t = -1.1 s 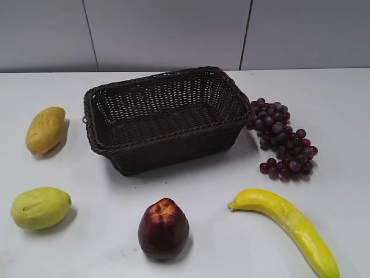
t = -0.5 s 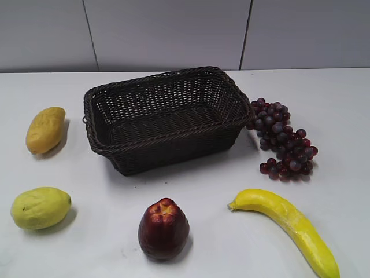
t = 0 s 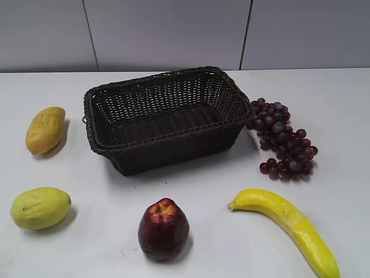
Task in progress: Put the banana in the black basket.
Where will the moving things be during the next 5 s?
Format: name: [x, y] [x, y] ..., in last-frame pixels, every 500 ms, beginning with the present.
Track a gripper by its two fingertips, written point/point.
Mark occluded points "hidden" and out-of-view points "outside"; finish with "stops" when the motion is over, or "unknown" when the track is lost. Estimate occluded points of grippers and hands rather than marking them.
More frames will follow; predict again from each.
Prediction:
yellow banana: [293, 224] [293, 224] [293, 224] [293, 224] [293, 224] [308, 219] [288, 161] [231, 44] [207, 57] [180, 96] [159, 118]
robot's right gripper: outside outside [339, 172]/outside [293, 213]/[325, 195] [281, 231]/[308, 215] [290, 231]/[306, 221] [293, 175]/[311, 166] [229, 43]/[246, 38] [202, 65]/[214, 56] [178, 98]/[195, 80] [195, 83]/[217, 65]

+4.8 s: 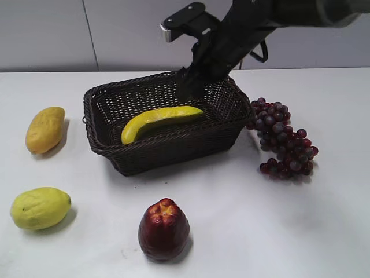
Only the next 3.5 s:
robot's right gripper: [180, 99]/[199, 80] [248, 79]/[276, 61] [312, 113]/[347, 104] [362, 155]/outside outside outside stops

